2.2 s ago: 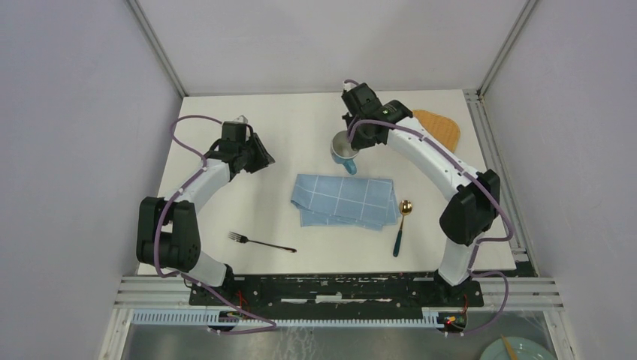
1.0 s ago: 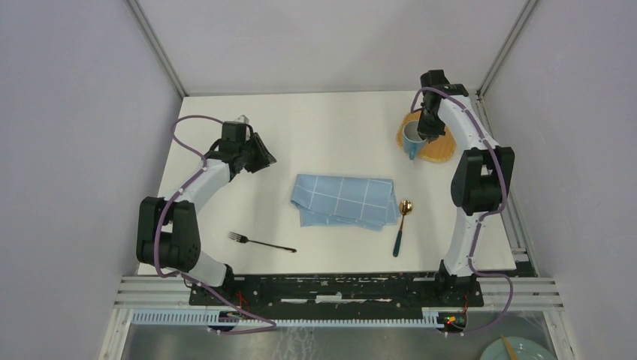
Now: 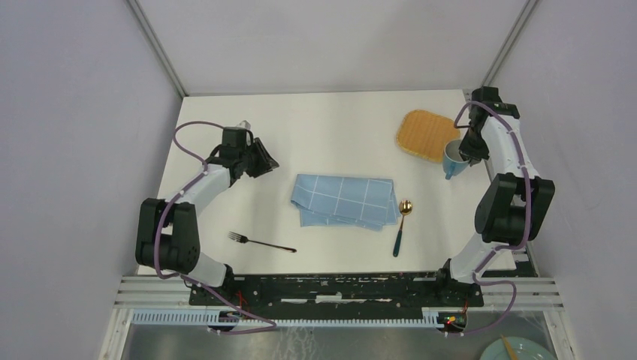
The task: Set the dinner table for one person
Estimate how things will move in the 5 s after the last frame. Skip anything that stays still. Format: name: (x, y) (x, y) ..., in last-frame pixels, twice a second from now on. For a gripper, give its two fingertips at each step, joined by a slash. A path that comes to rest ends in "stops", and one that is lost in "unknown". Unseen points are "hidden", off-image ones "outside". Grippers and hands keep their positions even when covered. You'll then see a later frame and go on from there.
robot's left gripper: (272, 168)/(278, 165) (272, 167)/(277, 164) (272, 168)/(278, 165) (273, 168)/(278, 165) (274, 168)/(279, 165) (274, 168)/(280, 165) (276, 169)/(281, 166) (275, 169)/(281, 165) (278, 174)/(284, 170) (289, 201)/(296, 197) (286, 204)/(294, 200)
robot's right gripper: (470, 164)/(471, 164) (481, 171)/(481, 171) (480, 171)/(480, 171) (475, 172)/(476, 173) (473, 171)/(474, 172) (470, 168)/(476, 172) (476, 158)/(483, 163) (475, 126)/(483, 131) (403, 138)/(414, 140) (374, 163)/(384, 163) (368, 167)/(377, 167)

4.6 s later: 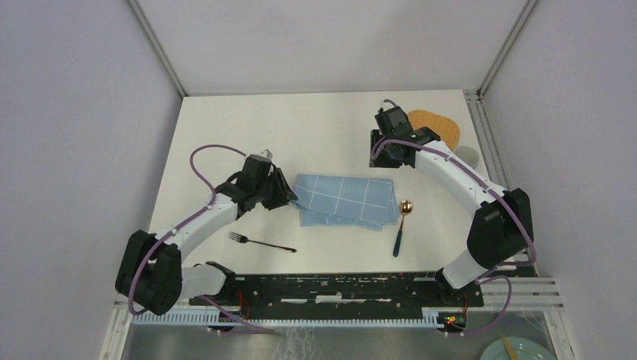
blue checked cloth: (344, 201) (344, 201) (344, 199) (343, 197) (337, 190) (336, 190) (332, 188) (332, 188) (331, 187) (326, 185) (324, 183)
robot's left gripper: (288, 201)/(296, 198) (286, 203)/(295, 200) (291, 202)/(298, 199) (297, 199)/(297, 199) (301, 177)/(301, 177) (301, 177)/(301, 177) (302, 169)/(302, 169) stops
robot's right gripper: (371, 164)/(381, 164) (368, 167)/(377, 167) (369, 167)/(378, 167) (373, 185)/(381, 185) (380, 201)/(388, 200) (373, 205)/(381, 204) (366, 215)/(375, 214) (367, 216)/(377, 217) (361, 213)/(369, 216) (353, 206)/(360, 209) (352, 206)/(352, 206)

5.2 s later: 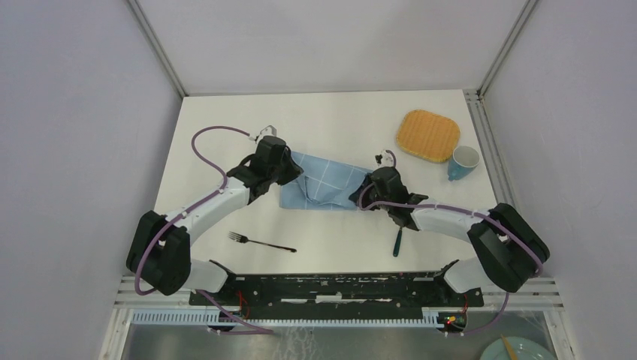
blue checked cloth: (324, 184) (331, 185) (334, 177) (332, 162) (329, 155) (327, 150) (328, 148) (332, 158) (333, 170) stops
robot's left gripper: (302, 170)/(302, 170) (302, 171)/(302, 171) (303, 163)/(303, 163) (296, 150)/(296, 150) (296, 147)/(296, 147) (288, 138)/(288, 138) (291, 140)/(291, 140) (289, 133)/(289, 133) (283, 142)/(283, 142) stops
robot's right gripper: (351, 197)/(351, 197) (350, 179)/(350, 179) (360, 157)/(360, 157) (359, 139)/(359, 139) (361, 137)/(361, 137) (353, 121)/(353, 121) (359, 131)/(359, 131) (370, 145)/(370, 145) (378, 167)/(378, 167) stops

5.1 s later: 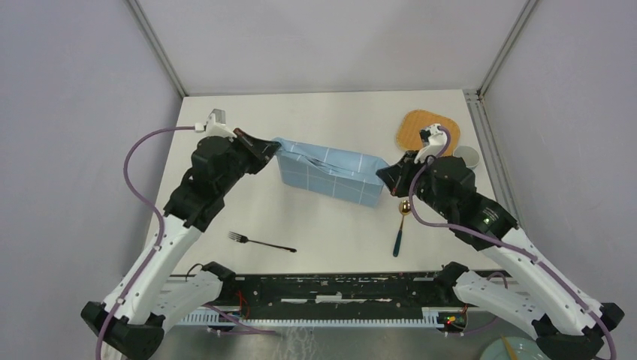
blue checked cloth: (331, 172) (330, 198) (326, 197) (325, 194) (331, 186) (331, 180) stops
robot's left gripper: (277, 142)/(277, 142) (267, 170)/(267, 170) (271, 168)/(271, 168) (281, 158)/(281, 158) (292, 149)/(292, 149) (296, 134)/(304, 129) (291, 138)/(291, 138) (289, 159)/(289, 159) (291, 169)/(291, 169) stops
robot's right gripper: (379, 170)/(379, 170) (385, 190)/(385, 190) (376, 192)/(376, 192) (370, 180)/(370, 180) (368, 157)/(368, 157) (360, 140)/(367, 141) (365, 150)/(370, 151) (375, 181)/(375, 181) (377, 207)/(377, 207) (376, 215)/(379, 215) (378, 217)/(381, 217)

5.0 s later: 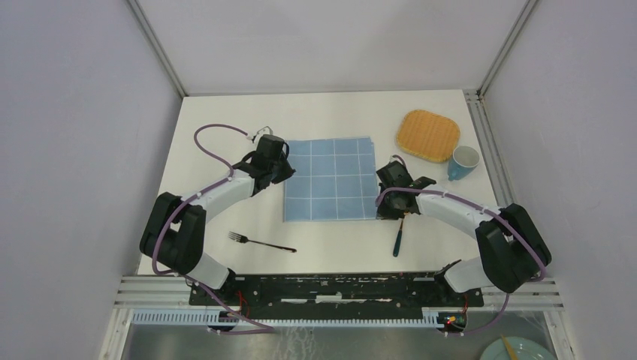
robot's right gripper: (378, 217)/(381, 217) (376, 216)/(378, 216) (381, 205)/(381, 205) (377, 202)/(379, 202) (375, 206)/(378, 206) (376, 209)/(379, 210) (373, 209)/(377, 210) (375, 210)/(375, 210) (383, 197)/(383, 197) (380, 201)/(385, 201) (379, 193)/(379, 193)

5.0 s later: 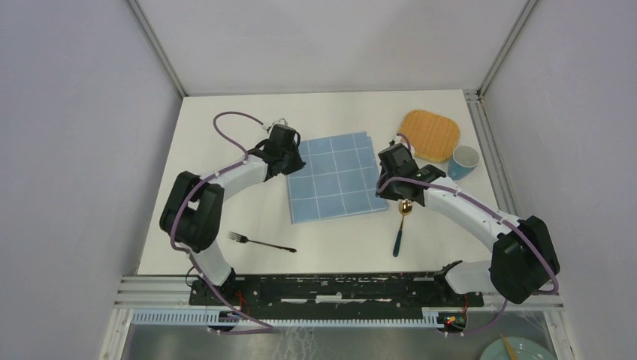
blue checked cloth: (334, 178) (334, 178) (332, 178) (319, 174) (306, 170) (301, 165) stops
robot's left gripper: (303, 165)/(303, 165) (309, 162)/(309, 162) (305, 164)/(305, 164) (298, 172)/(298, 172) (292, 188)/(292, 188) (301, 193)/(301, 193) (296, 183)/(296, 183) (268, 173)/(268, 173) (262, 166)/(262, 166) (260, 167)/(260, 167) (269, 172)/(269, 172)
robot's right gripper: (379, 193)/(379, 193) (371, 209)/(371, 209) (365, 213)/(365, 213) (360, 200)/(360, 200) (355, 180)/(355, 180) (351, 159)/(351, 159) (355, 166)/(355, 166) (355, 165)/(355, 165) (349, 169)/(349, 169) (343, 168)/(343, 168) (338, 156)/(338, 156)

